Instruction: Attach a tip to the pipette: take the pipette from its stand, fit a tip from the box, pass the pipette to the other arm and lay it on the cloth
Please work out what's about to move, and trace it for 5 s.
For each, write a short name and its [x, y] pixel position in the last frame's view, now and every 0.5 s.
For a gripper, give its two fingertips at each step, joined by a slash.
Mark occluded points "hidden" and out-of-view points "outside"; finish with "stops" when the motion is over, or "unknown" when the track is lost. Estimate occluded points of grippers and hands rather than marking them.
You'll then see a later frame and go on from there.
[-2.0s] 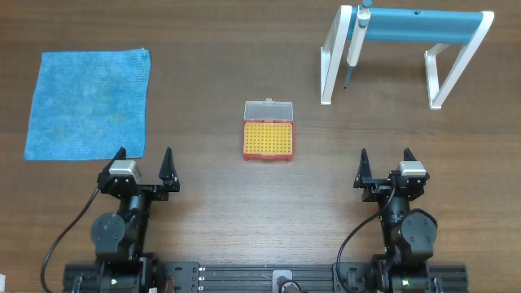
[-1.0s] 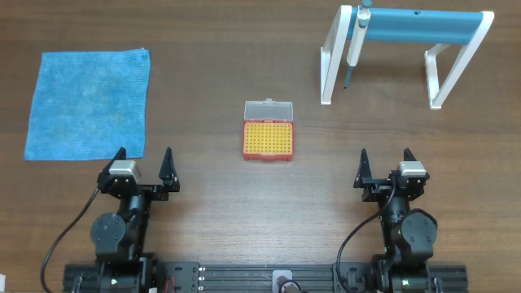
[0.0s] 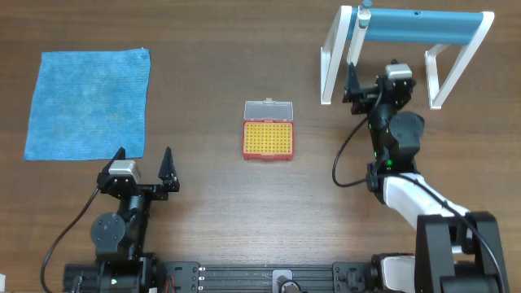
white and blue pipette: [357, 42] [357, 42] [357, 42] [358, 42] [373, 40] [378, 39] [353, 63] [279, 103] [265, 110] [261, 108] [259, 106]
right gripper: [351, 63]/[394, 59] [348, 58]/[391, 55] [346, 52]/[388, 50] [347, 46]/[384, 45] [361, 40]/[376, 41] [366, 37]/[382, 38] [339, 62]/[357, 63] [262, 104]/[284, 99] [251, 114]/[271, 109] [248, 112]/[268, 107] [247, 110]/[267, 105]

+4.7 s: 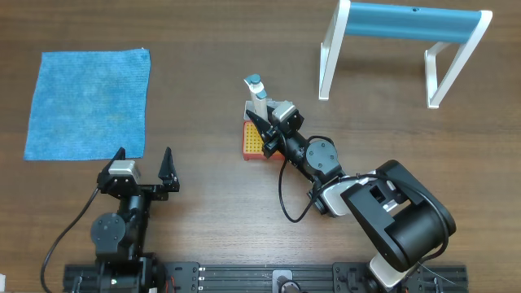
white and blue pipette: [260, 107] [259, 105] [259, 104] [259, 103] [261, 104] [261, 104] [262, 104] [264, 103] [269, 124] [272, 134] [268, 139]
yellow pipette tip: hidden hidden hidden hidden hidden hidden hidden hidden [293, 192] [288, 207] [283, 215]
left gripper: [123, 148]/[169, 147] [123, 148]/[169, 147] [123, 148]/[169, 147] [123, 148]/[169, 147] [123, 148]/[169, 147] [123, 148]/[169, 147] [123, 148]/[169, 147] [123, 148]/[169, 147] [123, 148]/[169, 147] [153, 154]/[185, 155] [193, 155]/[205, 152]
right gripper: [247, 111]/[267, 106] [247, 109]/[267, 104] [247, 107]/[266, 103] [247, 106]/[266, 102] [248, 108]/[268, 103] [248, 107]/[268, 103] [248, 109]/[268, 103] [249, 112]/[269, 103] [258, 139]/[270, 127] [258, 147]/[267, 140] [254, 153]/[261, 148]

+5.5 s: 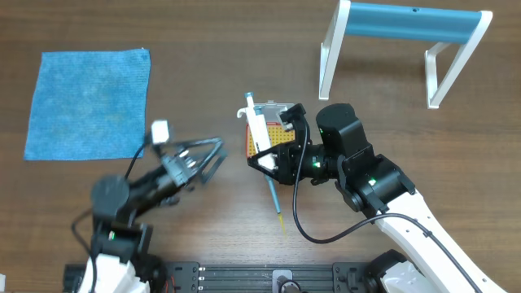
white and blue pipette: [262, 146] [260, 147] [259, 148] [256, 150] [242, 150] [185, 116] [149, 105] [118, 101] [86, 96] [90, 97] [86, 103]
yellow pipette tip: [282, 224] [279, 225] [276, 226] [275, 225] [272, 211] [229, 169] hidden hidden hidden hidden hidden
left gripper: [225, 152]/[221, 140] [238, 143]/[236, 134] [250, 134]/[251, 127] [259, 128]/[261, 123] [239, 125]/[242, 122] [176, 93]/[180, 90] [140, 86]/[146, 83] [111, 84]/[120, 82] [82, 83]/[93, 82] [86, 84]/[98, 84] [68, 72]/[95, 71]
right gripper: [247, 161]/[255, 157] [245, 163]/[252, 159] [243, 164]/[250, 161] [248, 160]/[256, 159] [284, 136]/[294, 142] [321, 116]/[333, 127] [327, 111]/[338, 123] [325, 110]/[335, 122] [322, 108]/[332, 121] stops

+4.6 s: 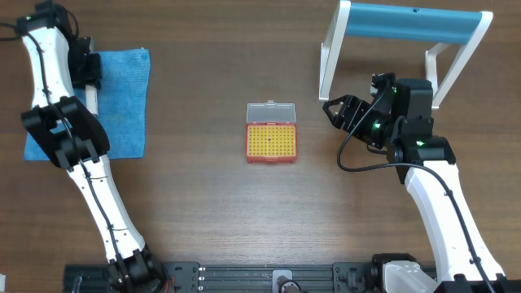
left gripper: [86, 85]/[99, 84] [64, 68]/[94, 68] [134, 50]/[153, 44] [160, 106]/[198, 122] [173, 159]/[231, 188] [167, 159]/[225, 180] [140, 147]/[194, 160] [118, 138]/[168, 142] [125, 148]/[171, 146] stops
right gripper: [323, 105]/[333, 120] [323, 105]/[333, 120] [331, 121]/[338, 138] [355, 150]/[391, 150] [365, 183]/[419, 173] [362, 196]/[415, 188] [361, 198]/[415, 190] [361, 199]/[415, 192] [361, 199]/[415, 192] [361, 199]/[415, 192] [369, 159]/[424, 151]

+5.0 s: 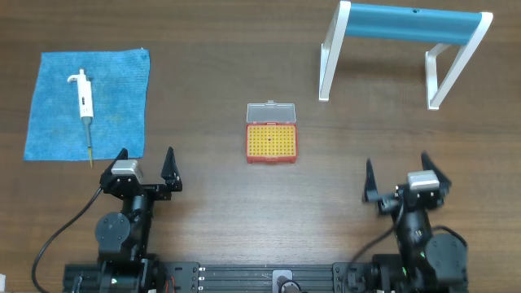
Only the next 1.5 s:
right gripper: [369, 159]/[424, 151] [352, 153]/[399, 145] stops

